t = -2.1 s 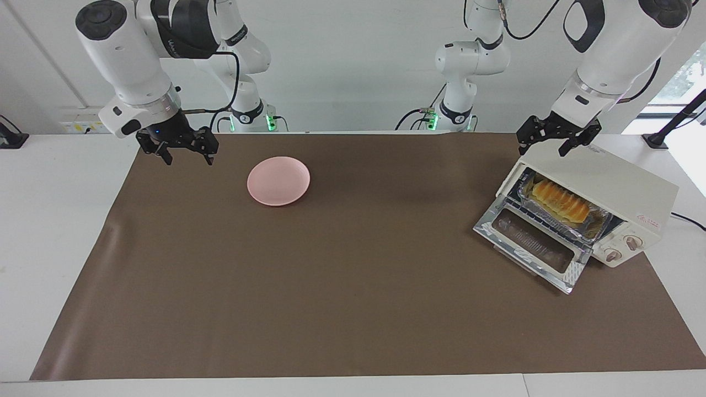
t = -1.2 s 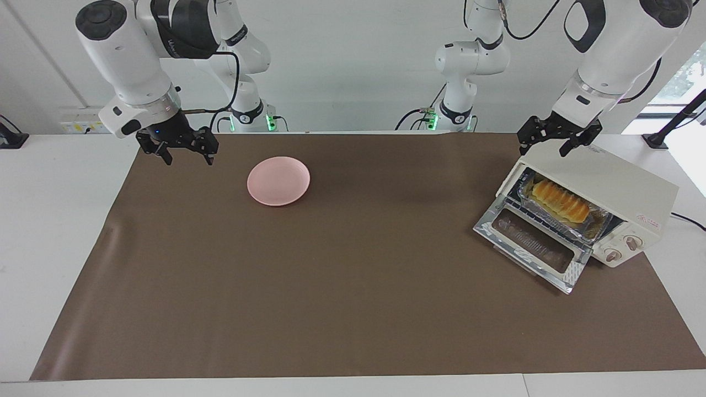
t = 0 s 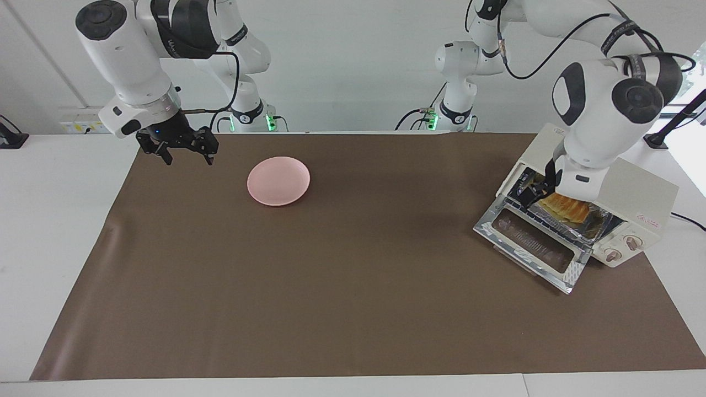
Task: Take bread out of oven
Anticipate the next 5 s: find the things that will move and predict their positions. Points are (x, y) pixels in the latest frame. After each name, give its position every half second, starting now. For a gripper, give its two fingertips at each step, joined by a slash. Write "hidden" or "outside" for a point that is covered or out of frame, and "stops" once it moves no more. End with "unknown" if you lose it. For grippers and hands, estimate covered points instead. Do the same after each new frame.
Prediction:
golden ridged bread loaf: (560, 201) (560, 201) (560, 201) (560, 201) (556, 210) (523, 228) (436, 234) (385, 235) stops
aluminium foil tray: (560, 206) (560, 206) (560, 206) (560, 206) (558, 213) (520, 229) (435, 235) (379, 236) stops
robot's left gripper: (529, 221)/(556, 202) (537, 238)/(558, 214) (537, 236)/(556, 213) (536, 237)/(552, 217) (541, 230)/(543, 228) (507, 240)/(507, 240) (398, 238)/(398, 238) (355, 234)/(356, 234) (347, 236)/(357, 237) (418, 220)/(453, 213) (510, 167)/(548, 163)
robot's right gripper: (170, 161)/(209, 162) (170, 161)/(209, 162) (170, 161)/(209, 162) (170, 161)/(209, 162) (170, 161)/(209, 162) (170, 161)/(209, 162) (170, 161)/(209, 162) (170, 161)/(209, 162) (167, 159)/(205, 159) (169, 157)/(208, 155) (242, 201)/(277, 192)

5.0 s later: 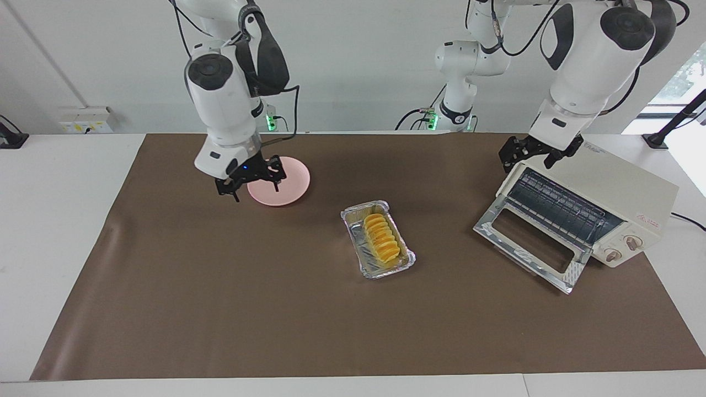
golden ridged bread loaf: (381, 238) (381, 238) (381, 238) (381, 238) (382, 238) (383, 238) (338, 253) (294, 258) (287, 251) stops
aluminium foil tray: (377, 239) (377, 239) (377, 239) (377, 239) (379, 239) (381, 239) (334, 254) (287, 260) (278, 253) stops
robot's left gripper: (507, 172)/(545, 167) (508, 140)/(544, 137) (511, 143)/(545, 140) (509, 139)/(542, 137) stops
robot's right gripper: (234, 197)/(270, 188) (304, 233)/(336, 221) (334, 234)/(365, 224) (340, 246)/(367, 237) (350, 252)/(365, 247) (355, 254)/(356, 253) (298, 268)/(298, 267) (256, 269)/(256, 269) (250, 257)/(261, 255) (236, 241)/(271, 234) (261, 250)/(293, 243)

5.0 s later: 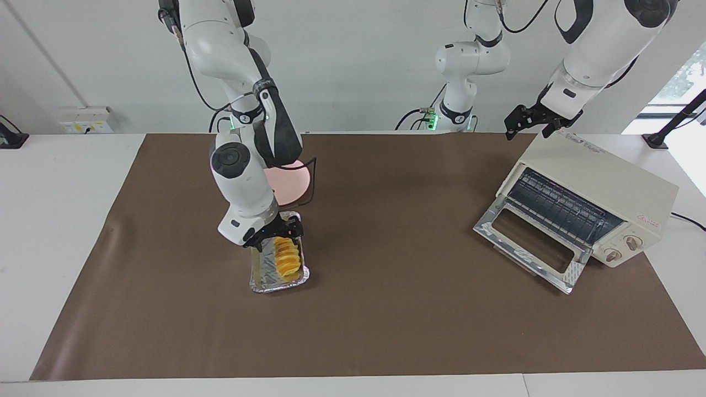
golden ridged bread loaf: (287, 251) (287, 251) (287, 252) (284, 253) (278, 237) (265, 190) (273, 183) (277, 179) stops
robot's right gripper: (260, 249)/(292, 242) (268, 253)/(296, 248) (274, 254)/(294, 251) (280, 252)/(284, 251) (265, 202)/(268, 202) (256, 171)/(259, 171) (268, 174)/(271, 174) (274, 177)/(276, 176) (271, 179)/(284, 177) (244, 172)/(276, 168) (186, 144)/(225, 143)

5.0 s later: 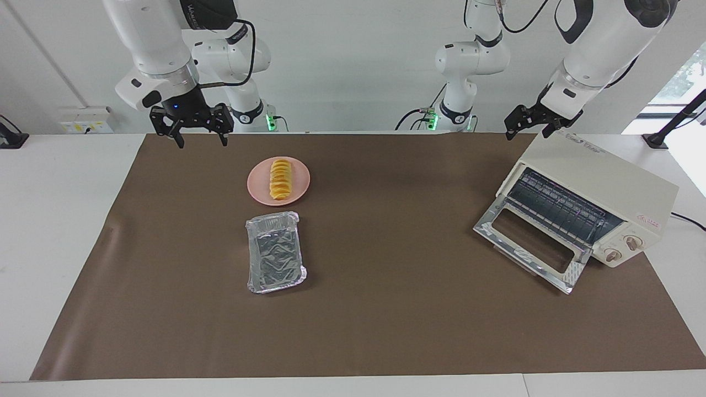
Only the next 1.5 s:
robot's right gripper: (184, 144)/(224, 143) (184, 152)/(223, 151) (175, 152)/(215, 152) (175, 151)/(214, 153)

